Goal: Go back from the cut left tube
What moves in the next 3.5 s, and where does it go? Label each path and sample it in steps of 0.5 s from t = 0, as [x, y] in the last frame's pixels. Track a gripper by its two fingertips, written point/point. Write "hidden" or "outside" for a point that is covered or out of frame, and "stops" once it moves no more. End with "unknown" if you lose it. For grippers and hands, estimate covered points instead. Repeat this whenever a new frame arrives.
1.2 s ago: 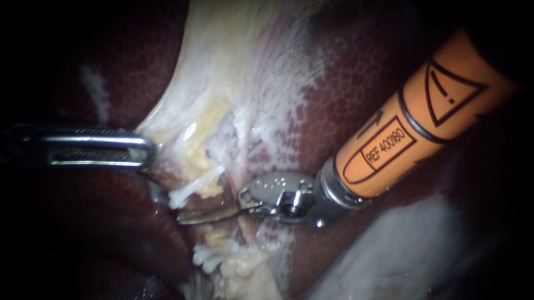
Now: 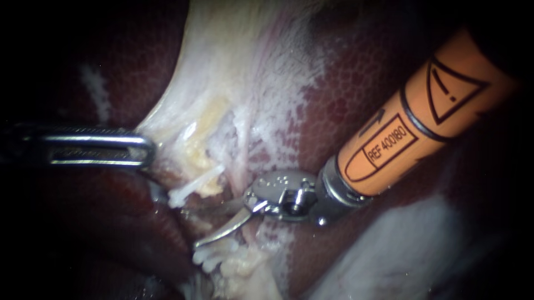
pale gallbladder: [212, 92] [212, 91] [211, 90] [212, 89] [213, 89] [218, 88] [230, 88] [237, 88]
left gripper: [155, 148]/[154, 159] [154, 146]/[152, 157] [153, 143]/[151, 154] [153, 141]/[151, 152] [153, 138]/[152, 149] [162, 140]/[160, 151] [186, 145]/[185, 155] [200, 149]/[199, 159]
right gripper (curved scissors): [184, 209]/[194, 247] [208, 204]/[222, 243] [249, 197]/[268, 236] [276, 175]/[290, 220] [302, 152]/[312, 204] [317, 140]/[326, 195] [324, 136]/[335, 191] [325, 134]/[336, 189]

